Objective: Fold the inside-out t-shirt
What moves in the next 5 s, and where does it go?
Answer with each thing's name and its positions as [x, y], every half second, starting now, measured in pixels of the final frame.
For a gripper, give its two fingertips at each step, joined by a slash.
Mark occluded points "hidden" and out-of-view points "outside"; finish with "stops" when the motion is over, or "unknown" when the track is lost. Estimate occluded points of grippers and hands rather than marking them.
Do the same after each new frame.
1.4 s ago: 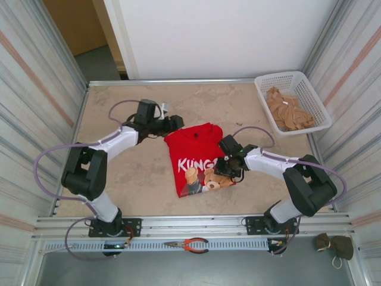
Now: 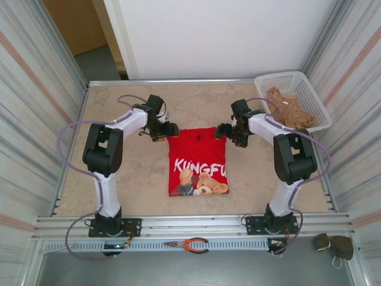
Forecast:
red printed t-shirt: [198, 162] [198, 162] [198, 162] [198, 161] [196, 157] [194, 149] [194, 130] [198, 145] [199, 143] stops
robot's left gripper: [166, 139]/[177, 136] [169, 142]/[181, 140] [178, 145]/[187, 143] [180, 144]/[187, 141] [182, 142]/[182, 142] [179, 135]/[179, 134] [178, 95]/[178, 94] [182, 134]/[182, 134] [183, 134]/[183, 134] [179, 134]/[184, 133] [165, 129]/[176, 126]
robot's right gripper: [217, 138]/[234, 144] [210, 142]/[226, 146] [204, 143]/[215, 146] [208, 142]/[217, 145] [211, 142]/[211, 142] [213, 137]/[214, 138] [214, 98]/[214, 98] [216, 139]/[216, 139] [219, 136]/[219, 137] [215, 134]/[222, 137] [230, 120]/[242, 126]

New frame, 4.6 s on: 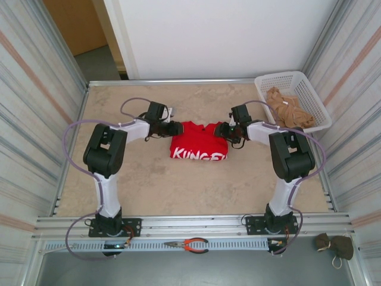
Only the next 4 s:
red printed t-shirt: [199, 141] [199, 141] [199, 141] [200, 141] [186, 134] [148, 119] [140, 116] stops
robot's left gripper: [177, 132]/[183, 131] [166, 135]/[177, 132] [173, 150]/[184, 146] [174, 151]/[183, 147] [171, 143]/[171, 143] [127, 119]/[129, 118] [93, 124]/[110, 116] [116, 146]/[136, 146] [117, 135]/[137, 135]
robot's right gripper: [216, 133]/[225, 137] [230, 124]/[243, 130] [221, 126]/[221, 127] [222, 130]/[223, 130] [232, 117]/[237, 120] [243, 139]/[250, 144] [258, 138]/[277, 149] [263, 144]/[283, 151] [256, 133]/[276, 136]

